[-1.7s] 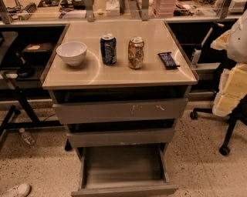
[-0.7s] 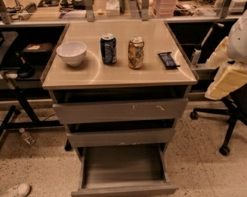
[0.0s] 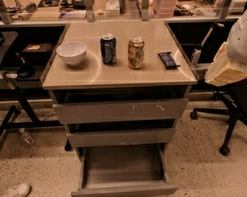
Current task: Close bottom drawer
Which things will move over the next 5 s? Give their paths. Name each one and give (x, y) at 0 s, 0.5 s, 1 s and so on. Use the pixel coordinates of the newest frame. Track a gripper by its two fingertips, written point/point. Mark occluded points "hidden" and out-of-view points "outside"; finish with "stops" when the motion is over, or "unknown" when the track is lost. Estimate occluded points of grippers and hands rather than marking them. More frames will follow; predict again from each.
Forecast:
thin black strip: hidden hidden hidden hidden hidden (2, 160) (8, 158) hidden hidden (1, 170) hidden
robot gripper: (207, 82)/(206, 77) (208, 84)/(207, 80) (201, 105)/(200, 101) (190, 136)/(189, 132) (185, 154)/(184, 150) (181, 160)/(181, 156) (171, 171)/(171, 168) (162, 182)/(162, 179) (160, 184)/(160, 181) (159, 190)/(159, 188) (157, 195)/(157, 192)

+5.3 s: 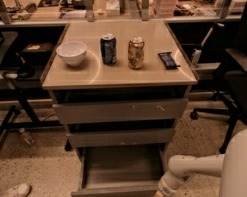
gray wooden drawer: (123, 170) (123, 170) (123, 170) (123, 170) (123, 170) (123, 169) (123, 169) (123, 166) (123, 159) stops
thin black strip: hidden (1, 172) (1, 167) (2, 165) hidden hidden hidden hidden hidden hidden hidden
robot gripper: (156, 195)/(156, 194) (155, 195)/(156, 194) (154, 195)/(155, 194) (153, 195)/(154, 193) (152, 195)/(153, 192) (152, 195)/(153, 192) (152, 195)/(152, 192) (149, 195)/(152, 186) (148, 195)/(154, 180) (150, 195)/(153, 184) (152, 195)/(152, 190)

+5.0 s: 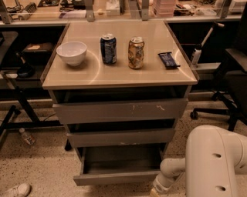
gray wooden drawer: (123, 159) (123, 159) (123, 159) (123, 159) (123, 159) (123, 158) (123, 158) (123, 154) (122, 145) stops
robot gripper: (152, 195)/(152, 190) (151, 193)/(151, 189) (149, 189)/(149, 186) (146, 185)/(146, 182) (144, 181)/(144, 178) (144, 181)/(144, 178) (144, 180)/(144, 178) (141, 188)/(147, 171) (139, 191)/(148, 164) (141, 187)/(147, 168) (143, 183)/(145, 174)

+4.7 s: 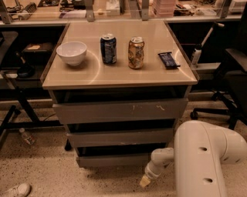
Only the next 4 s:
robot gripper: (142, 185)/(146, 171) (144, 182)/(145, 176) (143, 180)/(143, 177) (142, 177)/(142, 174) (140, 174)/(140, 172) (139, 170)/(139, 168) (138, 167)/(138, 165) stops

